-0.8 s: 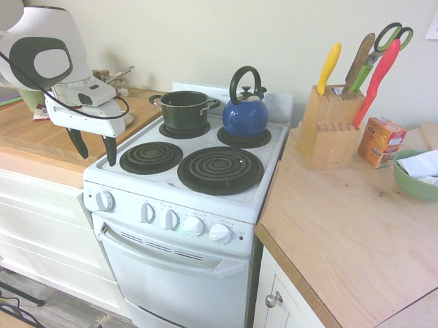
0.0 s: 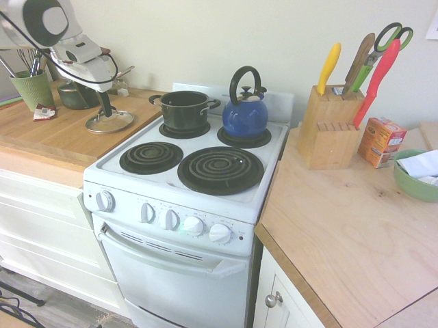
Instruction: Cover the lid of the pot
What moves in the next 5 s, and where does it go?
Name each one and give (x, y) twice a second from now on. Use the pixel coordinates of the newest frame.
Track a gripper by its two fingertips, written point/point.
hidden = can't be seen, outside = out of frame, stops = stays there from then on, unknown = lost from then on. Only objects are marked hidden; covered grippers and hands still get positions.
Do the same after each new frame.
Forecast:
glass pot lid: (109, 121) (109, 121) (109, 121) (110, 121) (111, 122) (111, 120) (112, 111) (121, 86) (157, 86) (177, 91) (180, 94)
gripper: (109, 115)/(94, 107) (110, 109)/(102, 101) (112, 112)/(106, 105) (108, 119)/(103, 112) (113, 117)/(108, 111) (115, 113)/(114, 112) (113, 107)/(113, 107) (122, 75)/(122, 75) (162, 77)/(162, 77) (182, 81)/(182, 81) (184, 87)/(184, 87)

